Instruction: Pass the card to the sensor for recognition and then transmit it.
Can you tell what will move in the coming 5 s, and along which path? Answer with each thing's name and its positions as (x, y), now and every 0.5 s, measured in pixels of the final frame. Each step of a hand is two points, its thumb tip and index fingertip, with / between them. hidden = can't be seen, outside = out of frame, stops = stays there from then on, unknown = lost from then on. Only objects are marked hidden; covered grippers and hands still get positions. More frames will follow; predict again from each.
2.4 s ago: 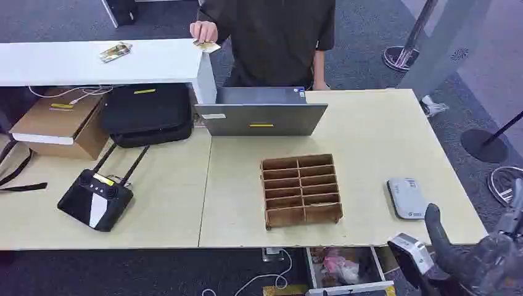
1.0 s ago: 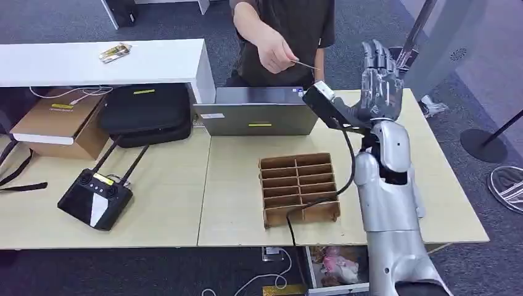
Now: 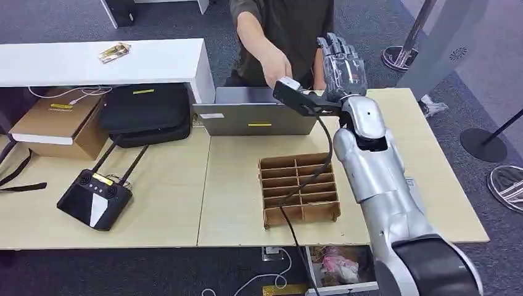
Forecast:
gold patterned card: hidden hidden (314, 70) (317, 70) (322, 67) (339, 67) (353, 66) (378, 74) (405, 96) (418, 123) (423, 149)
smartphone in green case: hidden hidden hidden hidden hidden (91, 16) (81, 40) (78, 50) stops
robot hand: (310, 92)/(320, 39) (313, 83)/(320, 48) (317, 75)/(321, 56) (321, 74)/(325, 57) (328, 71)/(331, 56) (348, 69)/(353, 59) (364, 69)/(368, 59) (389, 77)/(393, 67) (416, 100)/(420, 90) (429, 127)/(433, 118) (434, 153)/(439, 145)
human hand on the left: (292, 78)/(286, 84) (299, 78)/(292, 83) (305, 73)/(302, 81) (291, 50)/(292, 56) (242, 63)/(235, 69) (95, 8)/(92, 3) (90, 9)/(83, 13) (150, 52)/(142, 59) (185, 85)/(180, 91) stops

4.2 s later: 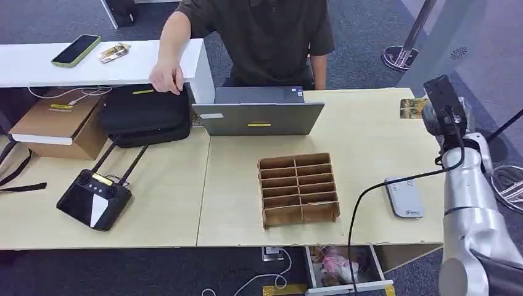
gold patterned card: (415, 108) (420, 134) (425, 160) (430, 186) (426, 191) (422, 195) (418, 191) (420, 160) (424, 122) (393, 87) (323, 56)
robot hand: (426, 111)/(430, 102) (431, 137)/(435, 129) (436, 164)/(441, 156) (440, 190)/(446, 182) (436, 195)/(441, 187) (431, 200)/(436, 192) (428, 195)/(432, 187) (427, 165)/(432, 154) (427, 128)/(433, 115) (394, 93)/(400, 78) (337, 74)/(348, 52)
human hand on the left: (181, 88)/(177, 93) (182, 87)/(179, 92) (184, 86)/(180, 92) (186, 85)/(181, 91) (186, 85)/(183, 91) (187, 86)/(184, 92) (188, 81)/(184, 90) (229, 76)/(224, 86) (279, 70)/(275, 82) (313, 70)/(307, 82) (304, 58)/(298, 71)

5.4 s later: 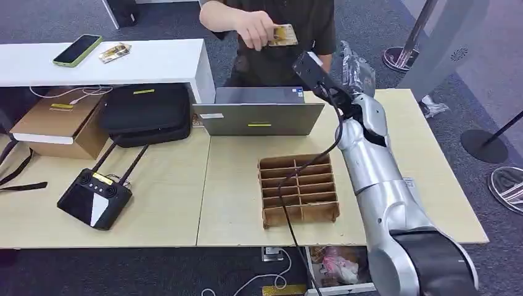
gold patterned card: (282, 35) (177, 48) hidden hidden hidden hidden (175, 52) stops
robot hand: (320, 76)/(343, 43) (314, 92)/(341, 47) (334, 90)/(368, 43) (377, 66)/(391, 16) (407, 68)/(401, 21) (416, 158)/(404, 108) (409, 204)/(400, 154) (393, 220)/(391, 170) (372, 224)/(377, 174) (353, 220)/(360, 172) (347, 212)/(353, 165)
human hand on the left: (277, 27)/(272, 41) (175, 45)/(165, 45) (189, 65)/(177, 71) (191, 74)/(180, 82) (193, 74)/(182, 86) (192, 63)/(181, 83) (211, 54)/(201, 67) (233, 70)/(226, 75) (240, 72)/(235, 77) stops

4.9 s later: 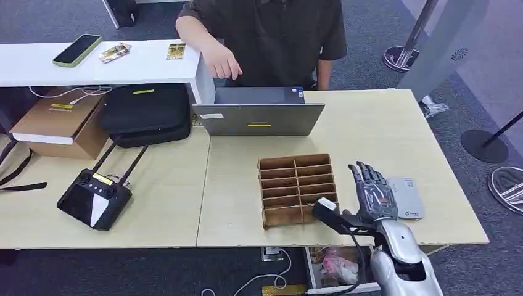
robot hand: (344, 213)/(351, 166) (357, 209)/(360, 162) (365, 212)/(365, 164) (371, 209)/(366, 161) (376, 206)/(366, 158) (382, 203)/(366, 155) (374, 223)/(366, 174) (362, 223)/(361, 174) (349, 226)/(348, 178) (339, 220)/(341, 178) (330, 211)/(336, 177)

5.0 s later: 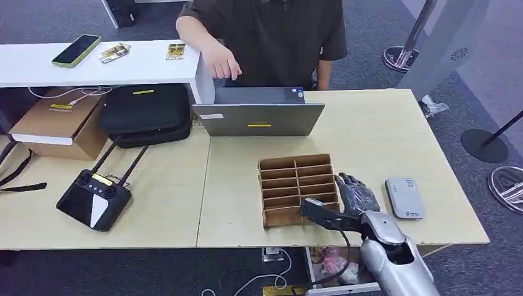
robot hand: (330, 211)/(336, 177) (341, 215)/(345, 175) (351, 219)/(355, 174) (354, 223)/(357, 174) (326, 228)/(325, 179) (313, 229)/(311, 181) (310, 228)/(307, 181) (307, 227)/(304, 181) (311, 222)/(309, 175) (320, 214)/(321, 167) (330, 207)/(332, 158)

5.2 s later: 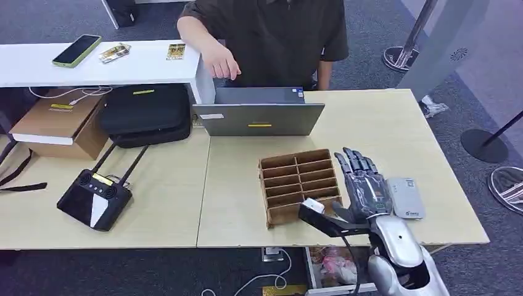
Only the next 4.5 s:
robot hand: (333, 204)/(337, 155) (334, 231)/(333, 181) (330, 233)/(329, 184) (321, 230)/(316, 182) (317, 231)/(311, 182) (313, 228)/(306, 182) (307, 226)/(300, 180) (303, 227)/(296, 181) (301, 229)/(295, 183) (295, 230)/(290, 183)

